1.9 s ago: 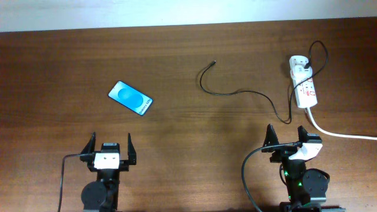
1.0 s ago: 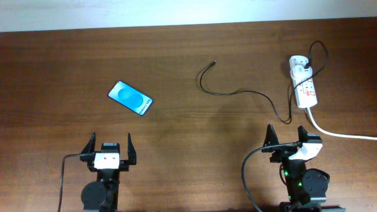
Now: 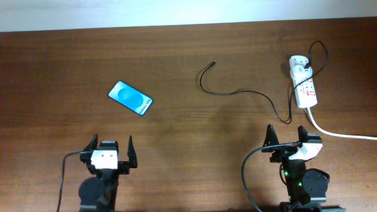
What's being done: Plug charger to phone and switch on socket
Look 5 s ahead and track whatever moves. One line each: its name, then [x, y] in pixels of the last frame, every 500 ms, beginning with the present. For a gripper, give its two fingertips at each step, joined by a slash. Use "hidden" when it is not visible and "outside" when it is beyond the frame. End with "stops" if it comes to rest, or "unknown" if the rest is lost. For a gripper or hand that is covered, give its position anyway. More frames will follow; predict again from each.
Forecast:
blue-screen smartphone: [130, 98] [130, 98] [130, 98] [130, 98] [130, 98] [130, 98] [132, 101] [134, 105] [136, 106] [137, 107] [139, 109]
robot's left gripper: [97, 137]/[130, 137] [106, 100]/[138, 103] [109, 101]/[140, 93] [115, 90]/[143, 80] [119, 100]/[136, 80] [122, 105]/[139, 87] [123, 106]/[136, 93] [126, 107]/[143, 99] [127, 109]/[148, 102] [129, 109]/[147, 103] [130, 110]/[148, 104]

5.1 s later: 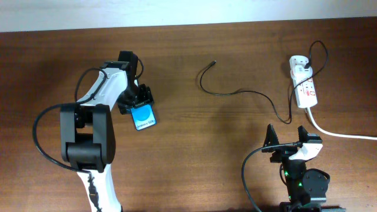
blue-screen smartphone: [140, 110] [146, 111] [150, 110] [151, 110] [151, 110] [151, 110] [152, 110] [152, 111] [152, 111] [151, 114] [159, 113]
robot's left gripper: [133, 112]/[151, 106] [139, 115]/[157, 109] [137, 111]/[161, 106] [138, 112]/[162, 107] [140, 113]/[164, 108] [140, 118]/[164, 113] [140, 119]/[165, 113] [141, 118]/[163, 111] [142, 116]/[161, 110] [142, 122]/[161, 115] [146, 118]/[165, 110]

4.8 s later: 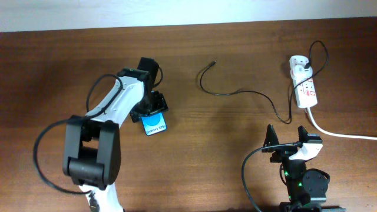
blue-screen smartphone: [151, 114] [171, 112] [179, 104] [183, 101] [184, 101] [183, 99] [181, 96] stops
robot's left gripper: [142, 119]/[161, 112] [163, 117]/[181, 106] [173, 112]/[184, 95] [180, 110]/[188, 91] [180, 110]/[188, 91] [180, 110]/[188, 91] [176, 103]/[186, 87] stops
robot's right gripper: [270, 126]/[299, 127] [270, 126]/[299, 127] [270, 126]/[299, 127] [270, 126]/[299, 127] [270, 126]/[299, 127] [270, 126]/[299, 127] [265, 126]/[285, 128] [258, 126]/[275, 125] [200, 124]/[227, 115] [168, 109]/[195, 100] [174, 97]/[193, 94]

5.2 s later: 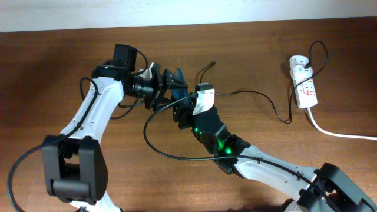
blue-screen smartphone: [180, 94] [180, 94] [179, 94] [181, 92] [186, 89] [193, 87] [194, 89] [194, 91] [191, 95] [183, 101] [182, 105]
robot's left gripper: [176, 102]/[186, 86] [176, 102]/[186, 85] [175, 104]/[188, 83] [175, 104]/[187, 83] [157, 91]/[168, 73] [67, 182]/[104, 172] [67, 163]/[92, 145] [97, 148]/[118, 135] [122, 135]/[134, 126] [153, 113]/[163, 105] [171, 111]/[169, 100]
robot's right gripper: [173, 97]/[191, 93] [181, 95]/[184, 95] [182, 95]/[183, 95] [185, 93]/[186, 93] [187, 91]/[187, 91] [204, 84]/[205, 84] [204, 86]/[205, 86] [204, 92]/[204, 92] [203, 93]/[203, 94] [194, 100]/[194, 100] [185, 110]/[185, 110]

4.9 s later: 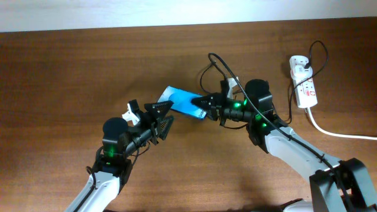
blue-screen smartphone: [183, 102] [177, 117] [169, 131] [171, 128] [173, 130] [173, 130] [173, 130] [172, 130] [172, 130] [149, 127] [157, 121]
black charger cable: [269, 95] [269, 95] [269, 95] [269, 95] [269, 95] [269, 95] [277, 99] [282, 107] [278, 113] stops
robot's left gripper: [172, 116]/[171, 103] [168, 104]/[167, 103] [166, 125]/[166, 124] [168, 121]/[168, 121] [171, 123]/[171, 123] [171, 123]/[171, 123] [171, 124]/[171, 123] [170, 123]/[170, 123] [169, 123]/[169, 122] [145, 121]/[145, 120] [163, 110]/[163, 110]
robot's right gripper: [192, 102]/[192, 103] [177, 110]/[177, 110] [189, 104]/[208, 109] [220, 78]/[246, 87] [204, 61]/[225, 66] [204, 69]/[209, 70] [232, 111]/[232, 111] [235, 117]/[235, 117] [221, 122]/[241, 123] [212, 130]/[228, 130] [222, 135]/[222, 135]

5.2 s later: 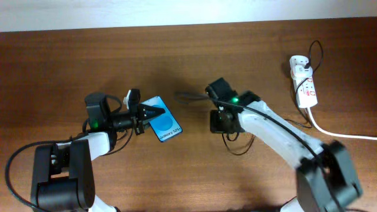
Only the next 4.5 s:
blue-screen smartphone: [161, 119] [165, 104] [171, 91] [174, 90] [173, 89] [173, 88] [174, 86] [174, 82] [174, 78] [174, 74]
black charger cable: [279, 114] [277, 115] [267, 118] [261, 118] [261, 117] [261, 117] [260, 116] [260, 115] [260, 113] [259, 111]
robot's left gripper: [164, 112]/[164, 112] [171, 93]/[170, 92] [176, 83]/[176, 82] [179, 80]/[179, 80] [179, 80]/[179, 79] [179, 80]/[179, 79] [179, 80]/[179, 80] [181, 76]/[181, 76] [180, 69]/[180, 68] [181, 67]/[181, 67]
robot's right gripper: [222, 128]/[222, 128] [231, 121]/[232, 121] [204, 133]/[205, 133] [187, 133]/[187, 133] [188, 131]/[189, 131] [187, 132]/[188, 132] [185, 129]/[185, 129] [184, 120]/[185, 120] [182, 112]/[182, 112] [180, 110]/[182, 110]

